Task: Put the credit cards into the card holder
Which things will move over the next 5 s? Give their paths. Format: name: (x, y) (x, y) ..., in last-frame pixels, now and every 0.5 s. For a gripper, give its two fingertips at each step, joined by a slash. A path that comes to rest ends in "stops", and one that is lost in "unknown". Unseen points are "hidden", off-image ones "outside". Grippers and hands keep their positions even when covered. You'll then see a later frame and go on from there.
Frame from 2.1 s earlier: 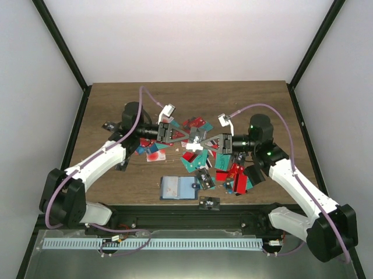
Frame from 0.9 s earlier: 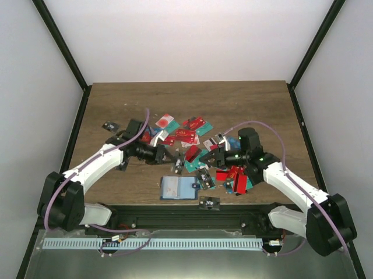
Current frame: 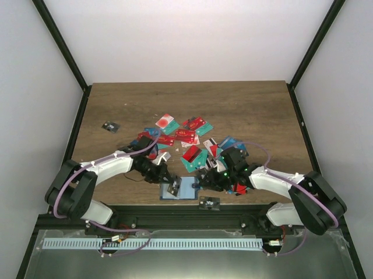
blue card holder: (179, 188) (179, 188) (180, 188) (181, 188) (181, 188) (180, 187) (180, 187) (180, 186) (180, 183) (178, 180) (176, 178)
black VIP card: (174, 185) (177, 187) (180, 187) (183, 186) (182, 186) (179, 186) (183, 186) (187, 186) (189, 183) (183, 175) (173, 173)
robot's left gripper: (173, 182)/(173, 182) (175, 184)/(175, 184) (178, 185)/(178, 185) (180, 183)/(181, 183) (180, 181)/(180, 181) (175, 183)/(175, 183) (181, 183)/(181, 183) (185, 184)/(185, 183) (187, 183)/(187, 182) (179, 167)/(179, 167) (171, 171)/(171, 171)
robot's right gripper: (199, 185)/(203, 187) (199, 188)/(203, 190) (197, 188)/(201, 190) (197, 188)/(200, 190) (196, 187)/(200, 190) (196, 188)/(200, 190) (196, 188)/(199, 190) (195, 187)/(199, 190) (195, 187)/(199, 189) (191, 177)/(197, 180) (189, 171)/(197, 174)

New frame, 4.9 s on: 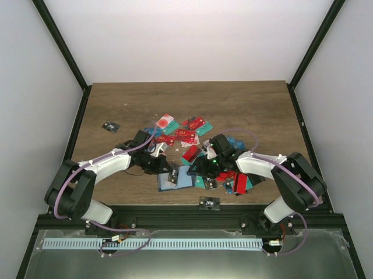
black VIP card: (173, 173) (171, 174) (170, 174) (170, 174) (162, 167) (153, 159) (154, 161) (157, 163) (156, 161) (154, 160) (157, 162)
robot's left gripper: (172, 171)/(172, 171) (168, 171)/(168, 171) (168, 172)/(168, 172) (168, 172)/(168, 172) (163, 162)/(163, 162) (148, 158)/(148, 158) (154, 160)/(154, 160) (155, 162)/(155, 162) (154, 162)/(155, 162) (151, 157)/(152, 157) (155, 160)/(155, 160)
robot's right gripper: (189, 170)/(198, 174) (185, 178)/(193, 181) (183, 180)/(192, 183) (179, 177)/(186, 179) (167, 174)/(175, 176) (154, 175)/(162, 176) (159, 164)/(167, 164) (179, 183)/(188, 184) (171, 178)/(180, 179) (158, 173)/(167, 174) (158, 170)/(167, 171)

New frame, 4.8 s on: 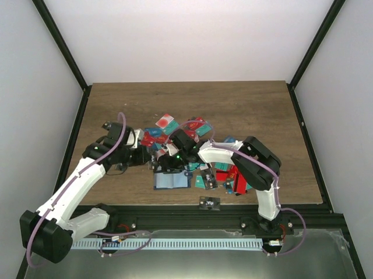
blue card holder: (172, 178) (172, 178) (172, 178) (172, 177) (173, 176) (171, 175) (170, 173) (170, 170) (169, 168) stops
black VIP card: (152, 159) (164, 166) (168, 174) (170, 177) (171, 175) (170, 175) (169, 172) (170, 170) (169, 168) (167, 167) (166, 164)
robot's left gripper: (150, 158)/(151, 158) (162, 162)/(162, 162) (166, 172)/(166, 172) (167, 174)/(167, 174) (169, 173)/(169, 173) (167, 172)/(167, 172) (167, 171)/(168, 171) (169, 168)/(169, 168) (167, 166)/(167, 166) (163, 165)/(164, 165) (162, 162)/(162, 162)
robot's right gripper: (154, 172)/(163, 173) (170, 164)/(179, 166) (182, 176)/(191, 179) (184, 177)/(193, 180) (183, 177)/(192, 180) (182, 177)/(191, 180) (181, 176)/(189, 178) (183, 174)/(188, 176) (182, 168)/(187, 168) (181, 166)/(185, 166) (180, 165)/(184, 166)

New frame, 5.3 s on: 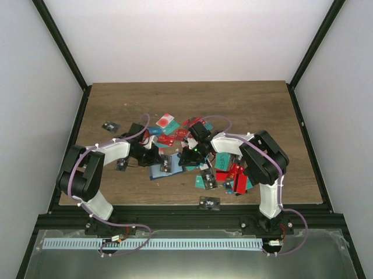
black VIP card: (166, 163) (167, 163) (171, 163) (173, 163) (174, 163) (175, 163) (171, 164) (169, 164) hidden hidden hidden
robot's left gripper: (162, 162)/(162, 161) (163, 162)/(163, 162) (168, 162)/(168, 162) (169, 162)/(169, 162) (171, 162)/(171, 162) (171, 162)/(174, 161) (162, 165)/(171, 164) (162, 160)/(171, 159) (193, 179)/(197, 180) (202, 194)/(205, 196) (201, 198)/(203, 199)
robot's right gripper: (180, 165)/(184, 166) (181, 165)/(184, 166) (180, 165)/(184, 166) (183, 167)/(189, 168) (185, 168)/(186, 168) (185, 168)/(185, 168) (184, 168)/(185, 168) (192, 170)/(194, 170) (208, 195)/(219, 199) (213, 205)/(224, 211) (211, 204)/(220, 209)

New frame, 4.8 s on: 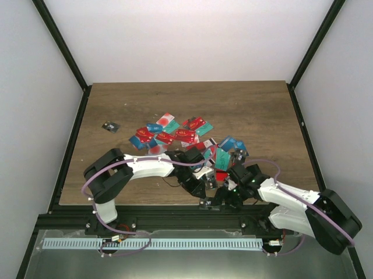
black VIP card: (209, 203) (206, 202) (202, 190) (185, 167) (183, 170) (183, 170) (183, 170) (182, 159) (180, 141) (182, 124) (182, 119)
robot's left gripper: (203, 196)/(205, 197) (201, 199)/(203, 200) (195, 165)/(200, 167) (184, 151)/(188, 156) (181, 156)/(183, 162) (182, 163)/(183, 165) (184, 164)/(184, 165) (185, 164)/(185, 164) (183, 144)/(183, 144) (180, 117)/(180, 117) (180, 111)/(180, 111)
robot's right gripper: (211, 204)/(222, 210) (211, 206)/(214, 207) (206, 193)/(206, 193) (194, 170)/(194, 170) (193, 172)/(193, 172) (193, 173)/(193, 172) (193, 172)/(193, 172) (192, 171)/(192, 171) (194, 162)/(201, 151) (195, 140)/(197, 140) (189, 119)/(190, 120)

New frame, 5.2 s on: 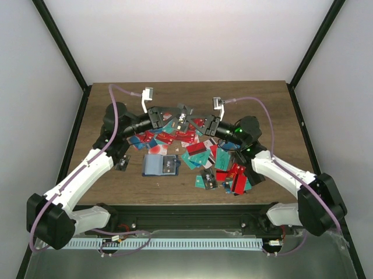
black VIP card: (182, 117) (177, 133) (171, 153) (169, 160) (167, 162) (165, 163) stops
robot's left gripper: (180, 111)/(180, 111) (169, 119)/(174, 117) (143, 153)/(148, 151) (142, 163)/(147, 161) (143, 164)/(146, 163) (143, 167)/(145, 167) (143, 167)/(144, 167) (140, 167)/(143, 167) (137, 165)/(140, 164) (135, 161)/(138, 160) (137, 159)/(140, 158)
robot's right gripper: (187, 117)/(187, 118) (185, 124)/(185, 124) (174, 157)/(174, 157) (169, 156)/(170, 157) (169, 160)/(170, 160) (167, 161)/(167, 161) stops

